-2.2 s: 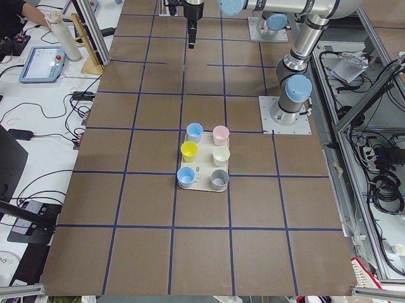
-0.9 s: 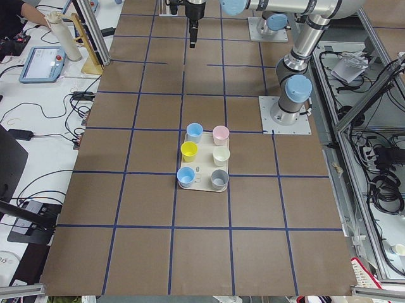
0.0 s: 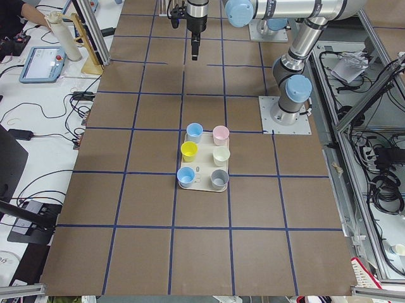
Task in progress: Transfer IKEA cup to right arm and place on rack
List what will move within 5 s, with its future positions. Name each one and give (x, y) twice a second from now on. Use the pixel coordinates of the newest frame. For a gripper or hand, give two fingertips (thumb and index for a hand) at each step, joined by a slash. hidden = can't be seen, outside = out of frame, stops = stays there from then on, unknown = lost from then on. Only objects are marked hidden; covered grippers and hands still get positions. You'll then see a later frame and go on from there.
yellow cup: (189, 151) (189, 151) (189, 151) (189, 151) (189, 151) (189, 151) (189, 151) (189, 151) (189, 151) (189, 151) (185, 144)
robot's left gripper: (195, 61)/(195, 47) (194, 94)/(197, 78) (186, 135)/(193, 118) (182, 156)/(190, 140) (182, 160)/(190, 143) (182, 162)/(188, 146) (183, 162)/(189, 148) (184, 162)/(189, 151) (186, 158)/(187, 156) (186, 156)/(186, 156) (182, 150)/(182, 150)

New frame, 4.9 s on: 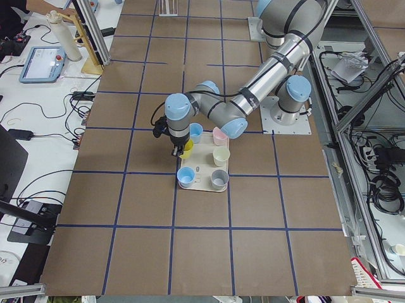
yellow cup: (185, 148) (184, 122) hidden hidden (195, 17) hidden (197, 1) stops
robot's left gripper: (182, 153)/(182, 152) (180, 122)/(180, 121) (186, 75)/(186, 74) (193, 44)/(193, 43) (196, 19)/(196, 18) (196, 1)/(196, 0) stops

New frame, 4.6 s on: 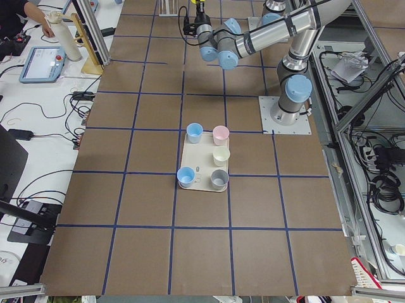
robot's left gripper: outside outside outside (197, 3)/outside (196, 9)/outside (194, 18)/(194, 1) (189, 37)/(187, 19) (181, 67)/(180, 51) (184, 59)/(185, 46) (186, 43)/(187, 31) (186, 41)/(186, 29)

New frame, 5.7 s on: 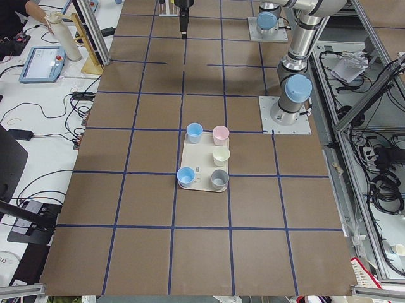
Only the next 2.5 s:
person's hand: (54, 27)/(53, 33) (56, 22)/(56, 27) (57, 20)/(58, 24) outside outside outside
robot's left gripper: (185, 39)/(185, 28) (185, 40)/(185, 28) (185, 41)/(186, 29) (187, 45)/(188, 32) (190, 52)/(191, 39) (189, 50)/(190, 38)

